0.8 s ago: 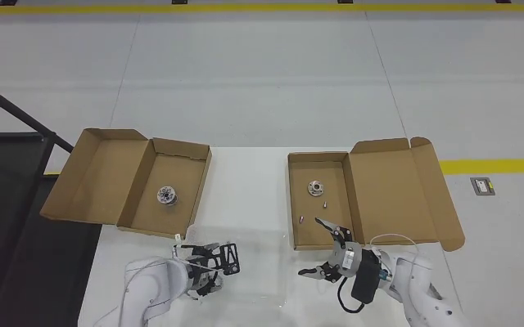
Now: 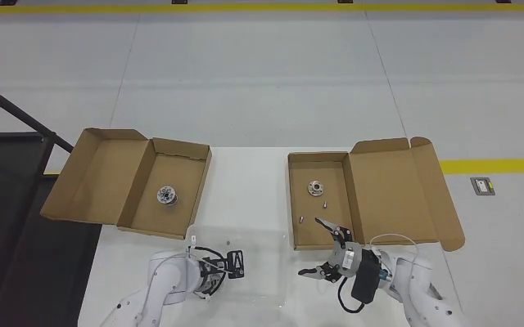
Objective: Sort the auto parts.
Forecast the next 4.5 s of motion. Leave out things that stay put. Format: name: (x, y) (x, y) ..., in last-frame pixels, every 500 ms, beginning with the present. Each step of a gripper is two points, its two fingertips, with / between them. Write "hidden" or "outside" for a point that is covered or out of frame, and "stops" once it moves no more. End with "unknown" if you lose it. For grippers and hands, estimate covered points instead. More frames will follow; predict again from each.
silver metal ring: hidden hidden hidden (196, 229) (164, 211) (156, 206) (160, 197) (161, 196) (161, 203) (164, 222)
robot's left gripper: (216, 264)/(217, 286) (215, 269)/(215, 283) (223, 260)/(224, 261) (196, 218)/(196, 218) (150, 206)/(150, 207) (145, 204)/(146, 204) (154, 194)/(154, 194) (149, 192)/(159, 194) (142, 187)/(159, 189) (124, 186)/(167, 189)

